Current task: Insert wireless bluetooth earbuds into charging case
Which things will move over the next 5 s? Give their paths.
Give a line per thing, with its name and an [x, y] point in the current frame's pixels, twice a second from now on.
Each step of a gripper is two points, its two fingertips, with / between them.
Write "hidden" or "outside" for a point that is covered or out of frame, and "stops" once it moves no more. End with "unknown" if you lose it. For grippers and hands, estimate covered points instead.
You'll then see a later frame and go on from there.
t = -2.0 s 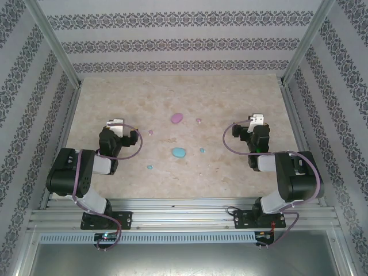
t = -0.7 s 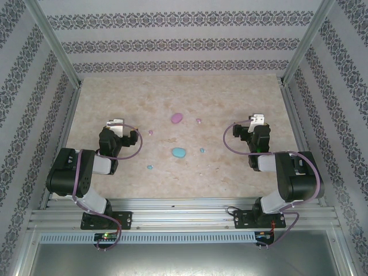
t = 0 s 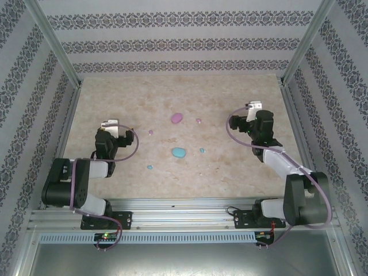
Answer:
blue earbud charging case: [179, 152] [179, 152] hidden [179, 152] hidden hidden [181, 137] [180, 135] [179, 133] [179, 123] [181, 109]
robot's left gripper: [110, 127]/[129, 127] [102, 117]/[123, 116] [122, 132]/[138, 131] [135, 138]/[147, 137] [138, 139]/[149, 137] [139, 139]/[149, 138] [142, 131]/[150, 132] [167, 127]/[173, 124] [173, 132]/[177, 126] [178, 131]/[179, 129] [179, 113]/[179, 110]
robot's right gripper: [232, 115]/[250, 113] [180, 151]/[190, 142] [179, 155]/[188, 146] [173, 157]/[182, 146] [174, 159]/[181, 147] [177, 160]/[181, 152] [179, 152]/[182, 146] [178, 141]/[181, 135] [176, 137]/[180, 131] [176, 136]/[181, 129] [190, 113]/[198, 113]

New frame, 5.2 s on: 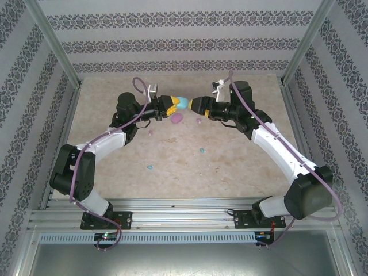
blue earbud charging case: [181, 103] [179, 99] [178, 95] [180, 92] [178, 95] [175, 104] stops
robot's left gripper: [179, 104]/[179, 101] [179, 100]/[178, 97] [178, 97]/[177, 94] [175, 97]/[175, 94] [159, 94]/[164, 104] [170, 103]/[174, 115] [171, 101]/[174, 114] [175, 100]/[177, 115] [176, 102]/[177, 112] stops
robot's right gripper: [188, 106]/[195, 109] [180, 99]/[184, 105] [179, 96]/[181, 100] [181, 93]/[181, 95] [184, 101]/[185, 104] [178, 107]/[179, 110] stops

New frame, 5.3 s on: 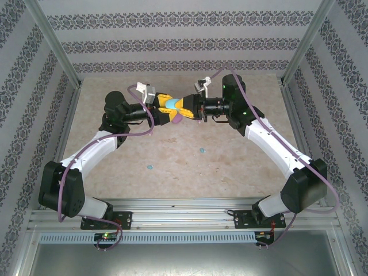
robot's left gripper: [176, 102]/[177, 111] [176, 103]/[178, 113] [177, 104]/[178, 111] [177, 105]/[177, 111] [175, 106]/[174, 112] [174, 110]/[173, 116] stops
robot's right gripper: [176, 108]/[177, 111] [176, 108]/[177, 111] [176, 107]/[177, 110] [184, 101]/[187, 105] [177, 119]/[180, 106] [177, 120]/[181, 104] [173, 115]/[174, 104] [173, 113]/[175, 104] [172, 114]/[173, 105] [172, 109]/[173, 102] [171, 99]/[175, 93]

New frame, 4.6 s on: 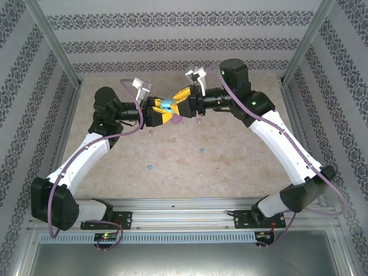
blue earbud charging case: [170, 107] [170, 103] [169, 105] [164, 112] [166, 112] [166, 111] [164, 109] [163, 108] [158, 112] [153, 120] [147, 127]
robot's left gripper: [174, 110]/[173, 115] [174, 110]/[173, 116] [173, 112]/[172, 117] [170, 112]/[170, 124] [170, 111]/[170, 124] [170, 114]/[169, 122] [169, 113]/[168, 120] [166, 112]/[166, 118] [159, 113]/[161, 119] [154, 119]/[158, 124] [147, 129]/[151, 134]
robot's right gripper: [172, 107]/[174, 100] [171, 99]/[174, 93] [167, 100]/[168, 98] [162, 106]/[163, 104] [164, 107]/[165, 105] [164, 106]/[165, 104] [163, 108]/[165, 102] [163, 112]/[167, 101] [176, 106]/[183, 102] [174, 132]/[183, 132] [156, 158]/[162, 158]

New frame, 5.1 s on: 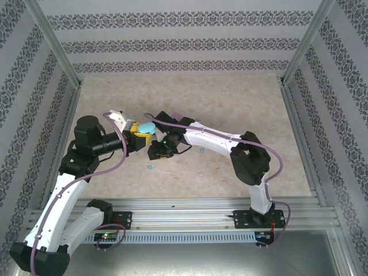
blue earbud charging case: [146, 128] [140, 130] [137, 131] [135, 133] [133, 125] [133, 126] [133, 126] [135, 126] [136, 127] [138, 127] [147, 118]
robot's left gripper: [146, 129]/[150, 135] [141, 130]/[145, 137] [142, 136]/[145, 143] [137, 133]/[140, 141] [135, 126]/[139, 133] [135, 126]/[139, 133] [135, 127]/[139, 134] [136, 126]/[140, 133] [136, 127]/[141, 134] [139, 128]/[143, 134] [150, 120]/[154, 126]
robot's right gripper: [150, 160]/[157, 159] [147, 162]/[152, 158] [146, 154]/[149, 152] [149, 158]/[152, 155] [143, 165]/[147, 159] [146, 171]/[149, 163] [146, 173]/[149, 166] [148, 171]/[149, 167] [150, 166]/[151, 164] [168, 153]/[170, 152] [178, 123]/[181, 123]

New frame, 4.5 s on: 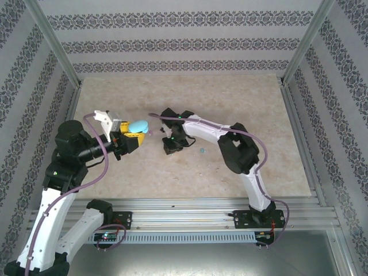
blue earbud charging case: [138, 127] [147, 118] [157, 109] [159, 111] [160, 114] stops
blue wireless earbud: hidden hidden [173, 122] [166, 118] [162, 116] hidden hidden hidden hidden hidden hidden
robot's left gripper: [139, 128]/[144, 134] [150, 120]/[154, 125] [158, 109]/[162, 115] [160, 112]/[164, 118] [161, 115]/[164, 121] stops
robot's right gripper: [168, 153]/[171, 152] [178, 122]/[181, 123] [173, 123]/[176, 123] [163, 114]/[166, 114] [160, 114]/[163, 114] [155, 116]/[158, 116] [155, 116]/[158, 117] [155, 117]/[158, 118] [153, 115]/[155, 116] [155, 116]/[159, 117] [157, 118]/[163, 118]

